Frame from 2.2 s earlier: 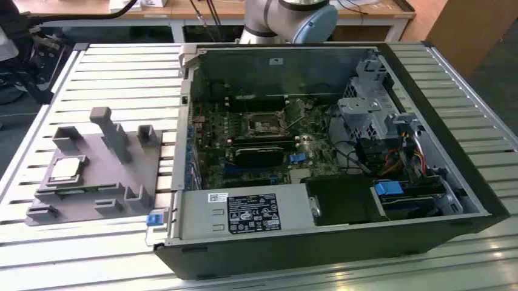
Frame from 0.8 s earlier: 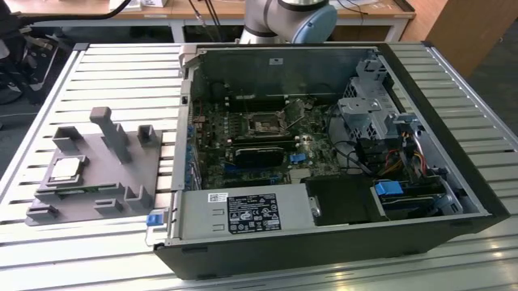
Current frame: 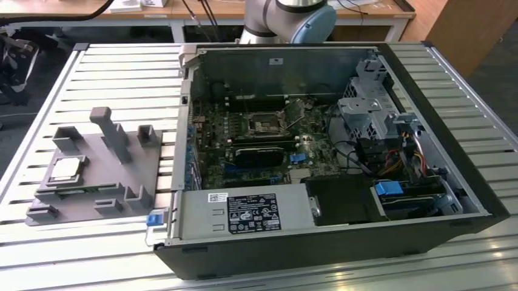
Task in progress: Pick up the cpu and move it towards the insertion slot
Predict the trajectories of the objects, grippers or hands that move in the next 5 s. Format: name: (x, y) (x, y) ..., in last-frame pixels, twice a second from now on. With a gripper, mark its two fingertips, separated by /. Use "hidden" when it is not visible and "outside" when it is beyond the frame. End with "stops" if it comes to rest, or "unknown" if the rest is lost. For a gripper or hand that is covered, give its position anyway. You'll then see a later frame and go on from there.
gripper: (22, 101)/(22, 101) (23, 102)/(16, 102) (33, 104)/(8, 106) (39, 108)/(4, 110) (40, 111)/(5, 113) (43, 113)/(3, 115) (44, 115)/(4, 117) (44, 116)/(5, 119) (46, 119)/(5, 121) (49, 121)/(6, 124) (51, 124)/(9, 127)

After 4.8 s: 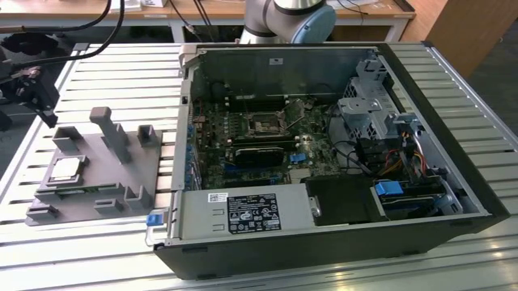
gripper: (51, 123)/(8, 126) (52, 125)/(9, 127) (52, 126)/(10, 128) (53, 126)/(11, 129) (53, 127)/(11, 129) (54, 128)/(12, 130) (55, 129)/(13, 131) (56, 130)/(14, 132) stops

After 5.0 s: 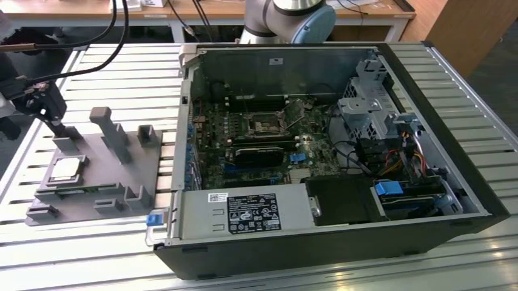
gripper: (58, 132)/(17, 135) (58, 133)/(18, 136) (59, 134)/(18, 136) (60, 134)/(19, 137) (60, 135)/(20, 138) (61, 136)/(21, 138) (61, 136)/(21, 139) (62, 137)/(22, 140) (63, 139)/(24, 141) stops

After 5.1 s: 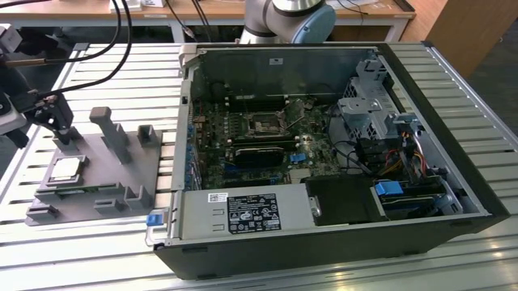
gripper: (65, 140)/(26, 143) (65, 141)/(26, 144) (66, 142)/(28, 145) (67, 143)/(29, 146) (68, 144)/(30, 147) (69, 145)/(31, 148) (70, 146)/(32, 149) (71, 147)/(33, 150) (71, 149)/(34, 152) stops

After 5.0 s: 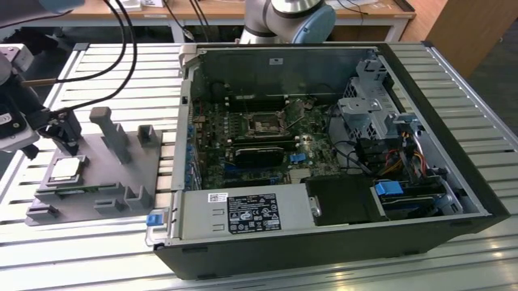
gripper: (73, 151)/(36, 154) (74, 153)/(37, 155) (74, 154)/(38, 157) (75, 155)/(38, 158) (76, 156)/(39, 159) (77, 157)/(41, 160) (77, 159)/(41, 162) (78, 160)/(42, 163) stops

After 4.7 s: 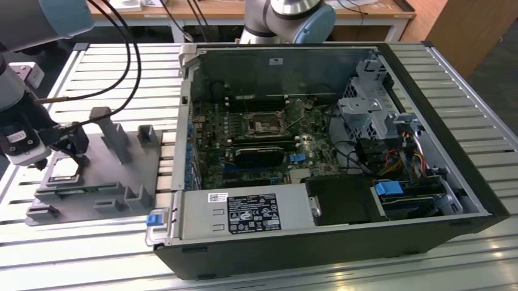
gripper: (80, 162)/(45, 165) (81, 163)/(46, 166) (82, 164)/(47, 167) (83, 165)/(48, 168) stops

